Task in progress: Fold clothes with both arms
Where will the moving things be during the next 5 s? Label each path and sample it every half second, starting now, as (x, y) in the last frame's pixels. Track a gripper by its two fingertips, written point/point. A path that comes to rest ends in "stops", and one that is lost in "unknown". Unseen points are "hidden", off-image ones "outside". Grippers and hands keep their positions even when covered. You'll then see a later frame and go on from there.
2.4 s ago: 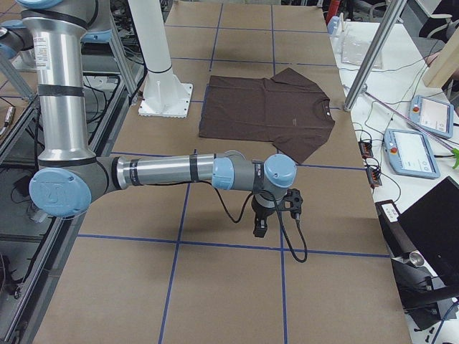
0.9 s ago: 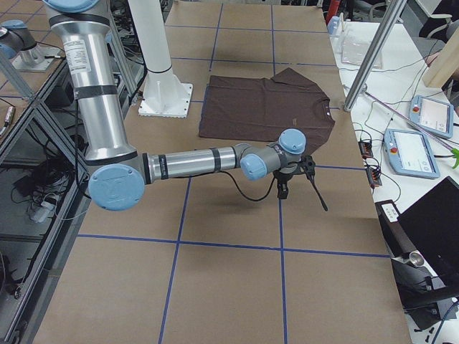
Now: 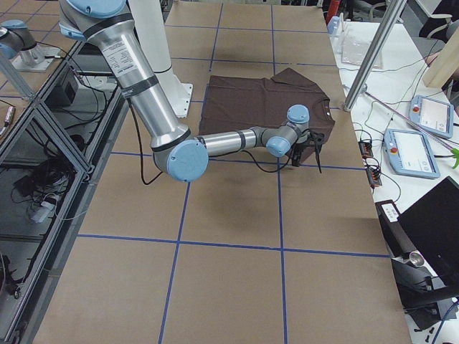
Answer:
robot's left gripper: outside/(264, 2) outside/(264, 3) outside/(263, 3) outside/(263, 3) outside/(263, 3) outside/(263, 3) (270, 2)/(265, 6) (270, 25)/(269, 28) (273, 45)/(275, 50) (281, 55)/(285, 60) (288, 60)/(292, 66)
robot's right gripper: (300, 152)/(296, 166) (302, 154)/(299, 166) (301, 158)/(299, 165) (301, 160)/(301, 160) (301, 135)/(301, 136) (304, 127)/(304, 127) (304, 123)/(303, 128) (297, 109)/(294, 124) (287, 109)/(283, 127) (287, 123)/(283, 142) (285, 131)/(281, 151)

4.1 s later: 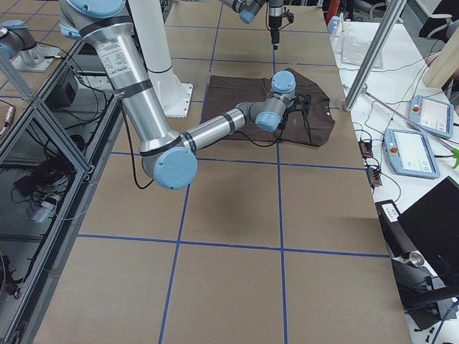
robot's left gripper: (275, 48)/(278, 54) (283, 56)/(287, 62) (289, 61)/(292, 68) (290, 66)/(293, 71) (290, 66)/(292, 71) (289, 66)/(291, 70) (288, 66)/(290, 70) (287, 68)/(289, 71) (287, 71)/(287, 71) (287, 72)/(287, 72) (288, 81)/(288, 82)
robot's right gripper: (287, 112)/(284, 131) (286, 126)/(282, 145) (285, 132)/(281, 152) stops

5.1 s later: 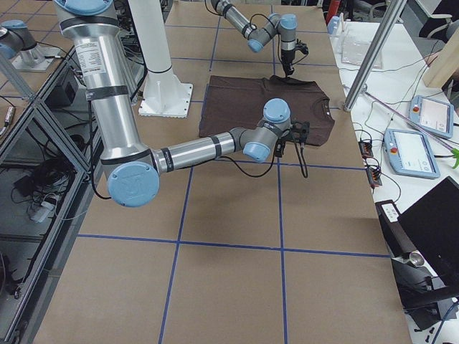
robot's left gripper: (289, 84)/(289, 84) (293, 87)/(294, 87) (286, 82)/(290, 85) (270, 74)/(274, 76) (267, 74)/(271, 77) (266, 75)/(270, 78) (264, 77)/(268, 80) (263, 78)/(267, 80) (262, 78)/(266, 81) (246, 75)/(250, 77) (220, 76)/(224, 81)
robot's right gripper: (286, 133)/(282, 153) (287, 132)/(282, 151) (283, 121)/(277, 139) (255, 107)/(246, 122) (222, 107)/(212, 119) (210, 123)/(199, 133) (204, 128)/(195, 137) (203, 132)/(196, 138) (201, 136)/(200, 136) (201, 129)/(201, 129) (201, 127)/(201, 127)

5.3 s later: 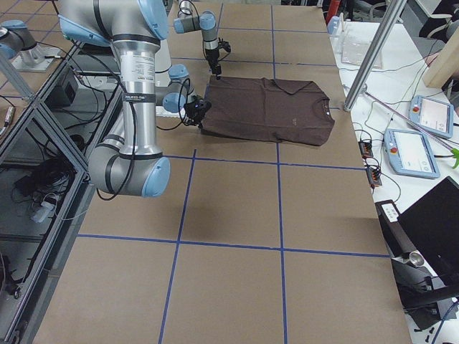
dark brown T-shirt: (268, 111) (268, 111) (268, 111) (268, 111) (268, 111) (268, 111) (268, 111) (265, 110) (261, 108) (256, 108) (264, 110)
robot's left gripper: (214, 75)/(218, 80) (210, 74)/(214, 80) (210, 75)/(213, 80) (210, 76)/(213, 80) (210, 76)/(213, 80) (210, 75)/(213, 79) (211, 77)/(212, 77) (209, 76)/(209, 76) (206, 69)/(206, 70) (201, 59)/(201, 59) (222, 53)/(222, 53)
robot's right gripper: (201, 127)/(201, 128) (201, 128)/(200, 128) (200, 128)/(200, 129) (200, 128)/(200, 128) (200, 128)/(200, 128) (200, 127)/(200, 128) (200, 127)/(200, 128) (200, 127)/(200, 128) (191, 119)/(191, 119) (193, 110)/(193, 111) (231, 102)/(230, 103)

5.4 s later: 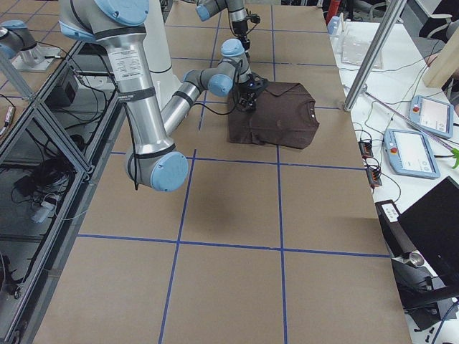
dark brown T-shirt: (271, 112) (275, 112) (278, 113) (282, 114) (283, 114) (283, 114) (283, 114) (283, 114) (283, 114) (283, 114) (274, 116)
robot's left gripper: (250, 58)/(250, 58) (277, 69)/(277, 69) (293, 71)/(293, 71) (298, 72)/(298, 72) (299, 74)/(300, 75) (297, 72)/(301, 75) (294, 69)/(297, 72) stops
robot's right gripper: (256, 108)/(256, 108) (284, 128)/(284, 129) (302, 137)/(302, 137) (303, 143)/(303, 144) (304, 141)/(303, 142) (298, 126)/(293, 134) (268, 123)/(259, 132) (261, 131)/(252, 140) (260, 137)/(251, 145) (256, 141)/(254, 143) (250, 135)/(250, 135)

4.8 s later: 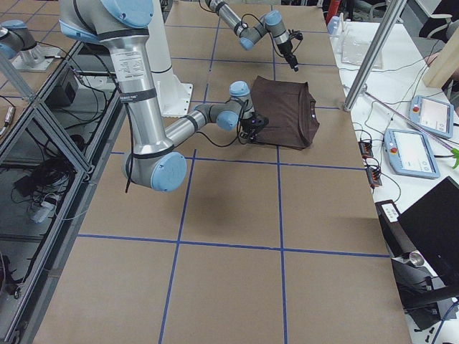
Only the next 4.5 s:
dark brown T-shirt: (283, 114) (258, 121) (240, 125) (236, 125) (232, 125) (228, 125) (228, 125) (229, 125) (243, 119) (258, 112)
robot's left gripper: (293, 69)/(297, 72) (293, 68)/(297, 70) (287, 69)/(291, 71) (268, 66)/(272, 67) (245, 77)/(248, 79) (239, 85)/(242, 87) (241, 87)/(243, 88) (246, 87)/(246, 87) (273, 79)/(273, 79) (296, 82)/(296, 82)
robot's right gripper: (254, 139)/(253, 139) (231, 123)/(231, 123) (187, 111)/(187, 112) (189, 115)/(183, 123) (224, 106)/(213, 120) (232, 107)/(221, 121) (232, 109)/(221, 123) (233, 109)/(221, 123) (233, 106)/(221, 120) (236, 101)/(226, 115)

